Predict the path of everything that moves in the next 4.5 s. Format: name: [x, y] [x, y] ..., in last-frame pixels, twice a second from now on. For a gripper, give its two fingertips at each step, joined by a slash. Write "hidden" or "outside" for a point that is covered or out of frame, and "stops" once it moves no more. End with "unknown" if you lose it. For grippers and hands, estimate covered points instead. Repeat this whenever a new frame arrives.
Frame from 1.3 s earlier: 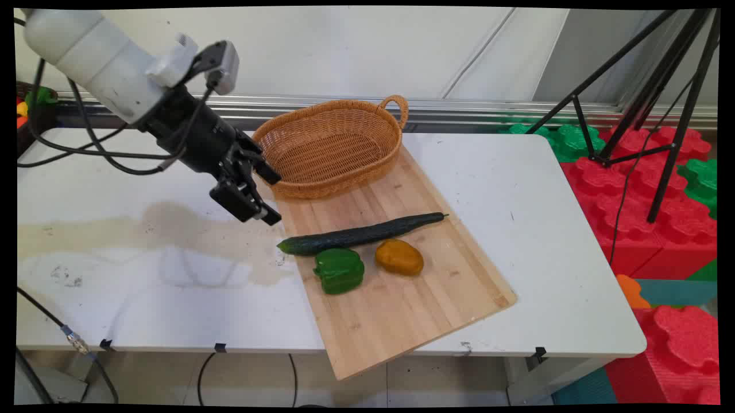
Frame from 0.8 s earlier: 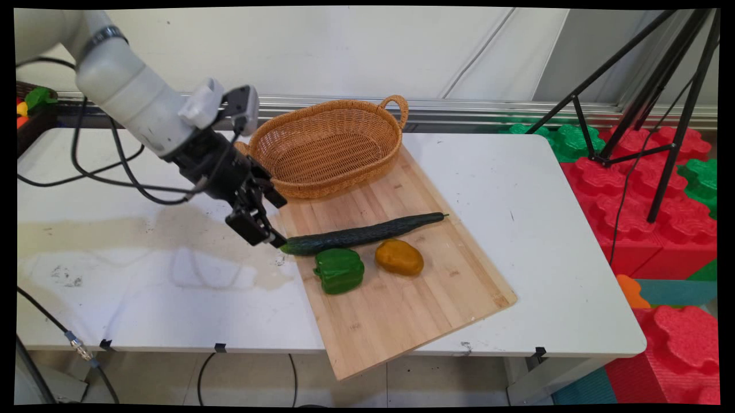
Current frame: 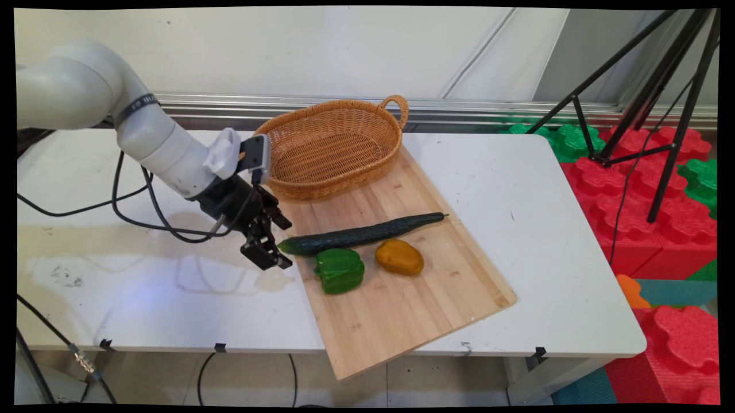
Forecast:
long dark green cucumber: [361, 235] [361, 235] [362, 235] [360, 224] [358, 211] [348, 178] [331, 139] [324, 123] [328, 136] [333, 151]
black robot gripper: [289, 265]/[288, 226] [293, 259]/[294, 230] [297, 253]/[300, 235] [295, 244]/[297, 226] [291, 233]/[292, 215] [279, 205]/[279, 186] [263, 172]/[263, 152] [262, 154]/[261, 137] [271, 153]/[268, 133] [280, 154]/[274, 131]

